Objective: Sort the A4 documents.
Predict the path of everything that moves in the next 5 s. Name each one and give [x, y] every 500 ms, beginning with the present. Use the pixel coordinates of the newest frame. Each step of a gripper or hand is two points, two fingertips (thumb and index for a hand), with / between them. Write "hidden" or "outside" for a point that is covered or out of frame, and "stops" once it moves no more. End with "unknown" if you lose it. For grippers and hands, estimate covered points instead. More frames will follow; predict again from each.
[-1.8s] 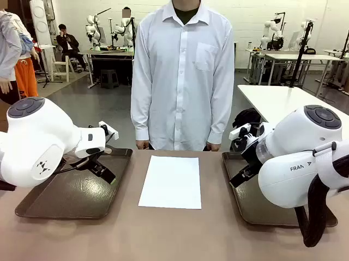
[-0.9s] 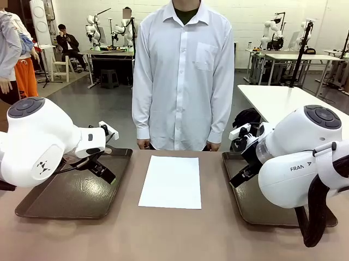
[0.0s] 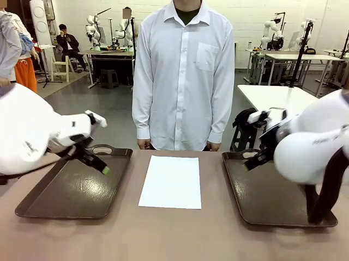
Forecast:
white A4 sheet: [172, 182] [172, 182] [172, 182] [172, 182] [172, 182] [172, 182] [172, 182] [172, 182] [170, 180] [169, 168] [178, 145]
hand on the left: [147, 147]/[143, 149] [147, 147]/[143, 149] [147, 148]/[142, 149] [146, 148]/[142, 149] [146, 149]/[142, 150] [148, 150]/[142, 153] [150, 151]/[143, 156] [153, 155]/[144, 159] [157, 159]/[146, 160] [153, 146]/[149, 147] [161, 132]/[156, 134]
hand on the right: [209, 149]/[213, 151] [209, 149]/[213, 151] [209, 149]/[213, 151] [209, 149]/[213, 151] [208, 149]/[213, 151] [206, 148]/[209, 151] [204, 147]/[206, 151] [201, 146]/[202, 149] [200, 142]/[198, 145] [201, 137]/[199, 141] [204, 131]/[206, 135]
robot's left gripper: [107, 173]/[90, 162] [61, 155]/[47, 148] [46, 148]/[39, 138] [49, 149]/[45, 140] [52, 153]/[49, 142] [57, 152]/[52, 142] stops
robot's right gripper: [263, 159]/[244, 169] [299, 147]/[283, 153] [312, 146]/[299, 151] [317, 145]/[305, 149] [322, 141]/[309, 145] stops

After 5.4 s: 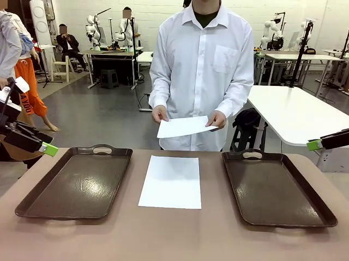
white A4 sheet: [185, 127] [184, 126] [184, 126] [183, 126] [179, 128] [175, 130] [174, 132] [172, 134] stops
hand on the left: [167, 121]/[162, 124] [166, 121]/[160, 124] [164, 121]/[158, 124] [162, 121]/[156, 124] [161, 122]/[155, 124] [159, 123]/[153, 125] [156, 124]/[150, 127] [153, 125]/[147, 128] stops
hand on the right: [206, 126]/[211, 130] [205, 124]/[210, 128] [203, 123]/[209, 127] [214, 129]/[222, 134] [256, 153]/[273, 162] [272, 159]/[291, 169] [269, 156]/[289, 166] [267, 154]/[287, 162] [266, 152]/[286, 160] stops
robot's right gripper: [321, 141]/[309, 145] [321, 141]/[309, 145] [321, 141]/[309, 145] [321, 141]/[309, 145] [321, 141]/[309, 145] [321, 141]/[309, 145] [321, 141]/[309, 145] [319, 144]/[307, 147] [284, 150]/[273, 146] [241, 150]/[232, 140] [219, 144]/[213, 130]

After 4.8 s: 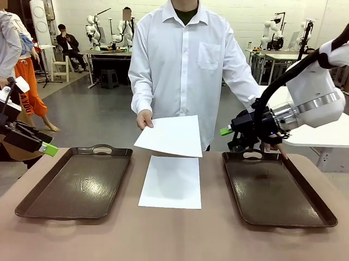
white A4 sheet: [172, 135] [172, 135] [173, 135] [172, 134] [172, 134] [172, 134] [171, 134] [170, 136] [176, 147] [176, 148] [184, 150]
hand on the left: [152, 127]/[146, 130] [152, 127]/[145, 130] [152, 126]/[145, 130] [152, 126]/[145, 129] [152, 126]/[145, 129] [152, 126]/[145, 129] [152, 126]/[145, 129] [149, 127]/[142, 132] [153, 141]/[148, 144] [144, 149]/[139, 150] [146, 149]/[141, 150]
hand on the right: [267, 151]/[287, 159] [267, 151]/[286, 159] [266, 151]/[286, 159] [266, 150]/[285, 158] [266, 150]/[285, 158] [266, 150]/[285, 158] [266, 151]/[285, 159] [267, 151]/[286, 160] [266, 152]/[286, 161] [264, 153]/[283, 162] [261, 151]/[280, 160]
robot's right gripper: [227, 146]/[220, 133] [205, 144]/[201, 128] [195, 147]/[192, 128] [189, 145]/[186, 125] [186, 142]/[184, 128] [184, 138]/[183, 133] stops

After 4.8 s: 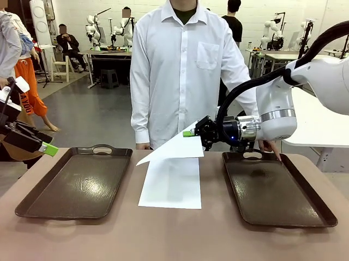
white A4 sheet: [176, 148] [197, 154] [238, 169] [256, 181] [258, 185] [263, 187] [266, 187] [268, 188] stops
hand on the right: [262, 152]/[281, 161] [260, 149]/[278, 157] [257, 145]/[275, 153] [255, 144]/[273, 152] [255, 144]/[272, 152] [255, 145]/[273, 152] [256, 145]/[273, 152] [256, 144]/[273, 152] [248, 141]/[261, 148] [214, 143]/[216, 147] [211, 146]/[213, 149]
robot's right gripper: [183, 135]/[183, 135] [199, 136]/[199, 135] [249, 159]/[249, 159] [262, 168]/[262, 167] [266, 182]/[266, 182] [275, 180]/[275, 180] [280, 181]/[280, 181] [282, 186]/[282, 185] [282, 186]/[281, 186] [286, 190]/[279, 184] [301, 191]/[287, 183]

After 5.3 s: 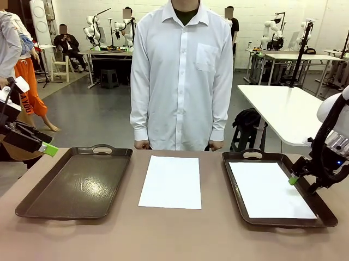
robot's right gripper: [310, 192]/[290, 182] [311, 189]/[290, 179] [311, 189]/[290, 180] [311, 189]/[290, 180] [311, 188]/[290, 179] [301, 170]/[287, 168] [313, 149]/[308, 155] [314, 137]/[312, 144] [314, 140]/[316, 146] stops

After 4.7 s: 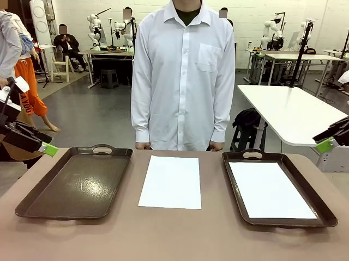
white A4 sheet: [172, 182] [172, 182] [172, 182] [172, 182] [167, 177] [166, 162] [169, 140] [172, 122] [169, 121] [167, 124] [166, 130]
hand on the left: [147, 149]/[142, 150] [149, 149]/[144, 150] [152, 147]/[148, 149] [161, 156]/[148, 157] [150, 152]/[144, 154] [146, 137]/[142, 137] [154, 124]/[147, 125] [161, 115]/[152, 117] [156, 115]/[148, 117] [151, 117]/[143, 119] [148, 120]/[140, 121]
hand on the right: [210, 147]/[213, 151] [210, 147]/[213, 151] [209, 147]/[212, 151] [199, 149]/[200, 155] [196, 150]/[197, 156] [194, 139]/[193, 154] [195, 127]/[197, 138] [196, 118]/[201, 123] [193, 116]/[199, 122] [218, 130]/[228, 137] [260, 150]/[278, 160]

